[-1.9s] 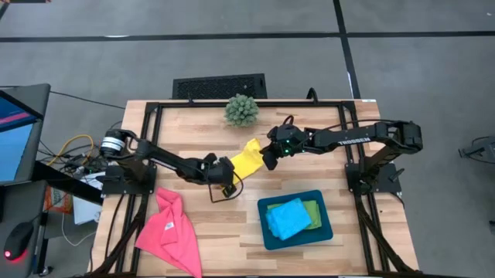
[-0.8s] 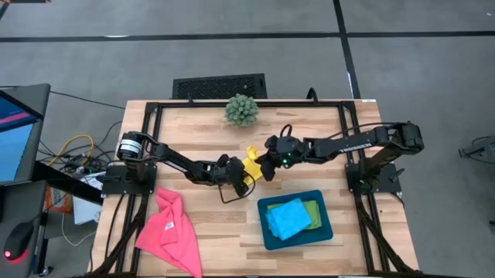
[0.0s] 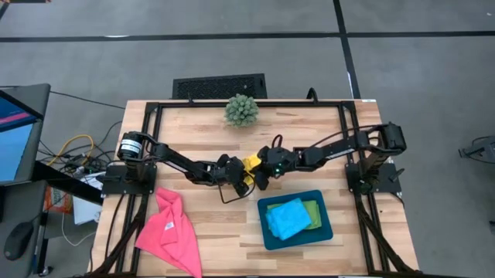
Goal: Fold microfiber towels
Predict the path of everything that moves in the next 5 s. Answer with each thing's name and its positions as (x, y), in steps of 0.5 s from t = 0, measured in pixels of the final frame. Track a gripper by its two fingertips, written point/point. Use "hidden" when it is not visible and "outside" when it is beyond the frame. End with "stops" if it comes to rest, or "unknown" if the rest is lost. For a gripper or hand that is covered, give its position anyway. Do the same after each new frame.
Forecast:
robot's left gripper: (246, 171)/(248, 174) (246, 171)/(248, 174) (246, 171)/(248, 174) (247, 171)/(249, 173) (239, 175)/(241, 177) (251, 177)/(253, 180) (247, 184)/(248, 187) (235, 178)/(237, 181) (241, 172)/(243, 175) (230, 161)/(235, 164) (223, 165)/(233, 167)
robot's right gripper: (250, 172)/(251, 170) (247, 174)/(249, 168) (264, 162)/(269, 156) (258, 170)/(261, 165) (257, 171)/(260, 167) (256, 167)/(259, 163) (260, 167)/(263, 162) (262, 165)/(267, 158) (259, 167)/(265, 159) (267, 170)/(273, 161) (281, 159)/(287, 148)

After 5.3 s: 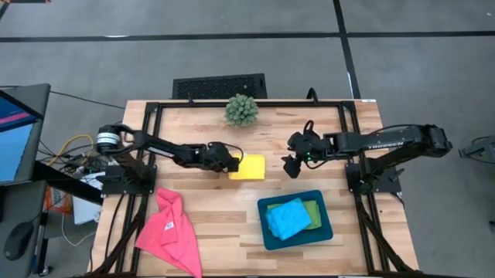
yellow towel: (247, 167) (253, 166) (258, 166) (268, 167) (280, 186) (301, 215) (299, 215) (296, 216) (292, 219) (288, 217) (287, 216)
robot's left gripper: (229, 165)/(237, 166) (237, 165)/(243, 165) (246, 161)/(247, 161) (263, 161)/(263, 161) (273, 183)/(273, 183) (295, 210)/(295, 211) (291, 211)/(292, 211) (290, 214)/(296, 217) (269, 202)/(278, 207) (232, 207)/(241, 215) (195, 229)/(205, 236)
robot's right gripper: (282, 158)/(288, 148) (285, 165)/(291, 155) (295, 176)/(301, 165) (307, 172)/(313, 161) (308, 174)/(313, 163) (309, 182)/(313, 170) (304, 193)/(309, 180) (303, 199)/(308, 186) (304, 210)/(308, 196) (287, 215)/(292, 202) (282, 208)/(287, 196)

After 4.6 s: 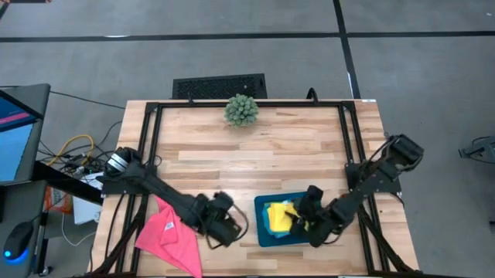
pink towel: (171, 234) (171, 234) (171, 234) (171, 233) (172, 233) (181, 231) (193, 228) (195, 227) (196, 227) (196, 227) (201, 227)
robot's left gripper: (222, 212)/(231, 221) (187, 232)/(198, 238) (170, 241)/(179, 248) (166, 234)/(174, 241) (171, 238)/(172, 238) (193, 222)/(193, 222) (234, 219)/(234, 219) (237, 221)/(237, 221) (238, 223)/(238, 224) (238, 223)/(238, 223) (243, 221)/(243, 221)
robot's right gripper: (285, 212)/(291, 199) (282, 207)/(288, 194) (283, 204)/(289, 192) (283, 203)/(288, 191) (282, 204)/(288, 191) (272, 205)/(275, 190) (263, 212)/(262, 196) (252, 219)/(249, 204) (241, 223)/(236, 209) stops

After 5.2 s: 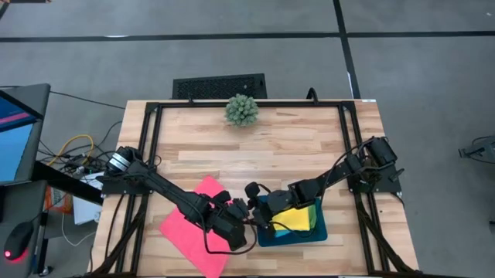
robot's left gripper: (243, 222)/(243, 222) (242, 222)/(242, 222) (222, 241)/(225, 247) (214, 265)/(218, 272) (213, 276)/outside (216, 273)/outside (217, 269)/(221, 276) (221, 272)/outside (225, 266)/(229, 273) (220, 275)/outside (220, 269)/outside
robot's right gripper: (241, 222)/(237, 213) (239, 217)/(239, 216) (239, 214)/(239, 213) (240, 214)/(240, 214) (239, 212)/(239, 211) stops

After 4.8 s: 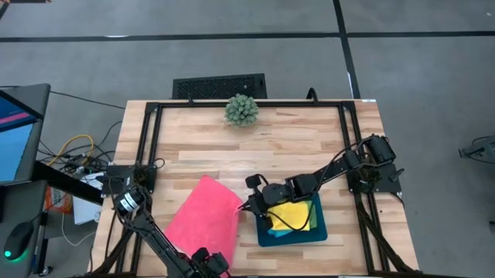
pink towel: (204, 225) (205, 224) (207, 222) (206, 226) (216, 208) (223, 186) (222, 153) (222, 132) (225, 155) stops
robot's left gripper: (220, 270)/outside (221, 264)/(225, 276) (225, 264)/(226, 265) (218, 273)/(218, 274) (206, 232)/(206, 232) (203, 183)/(203, 183) (187, 133)/(187, 133) (187, 131)/(187, 131) (197, 165)/(197, 165) (194, 161)/(194, 161) (198, 158)/(198, 158)
robot's right gripper: (239, 209)/(239, 208) (239, 207)/(239, 206) (239, 206)/(239, 205) (238, 203)/(238, 202) (242, 192)/(242, 191) (249, 162)/(249, 160) (256, 120)/(256, 120) (254, 125)/(254, 125) (255, 151)/(255, 150) (254, 145)/(254, 145) (259, 143)/(259, 143)

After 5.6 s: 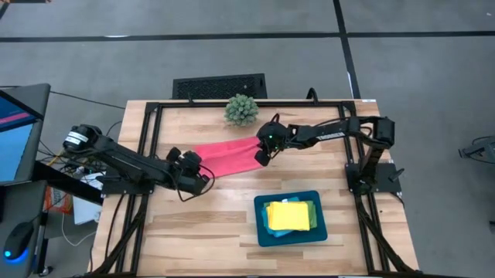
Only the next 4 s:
robot's left gripper: (200, 161)/(200, 161) (204, 161)/(204, 161) (200, 164)/(200, 164) (206, 170)/(206, 170) (202, 165)/(202, 166) (199, 166)/(199, 166) (199, 164)/(199, 164) (196, 161)/(199, 164) (196, 159)/(204, 164)

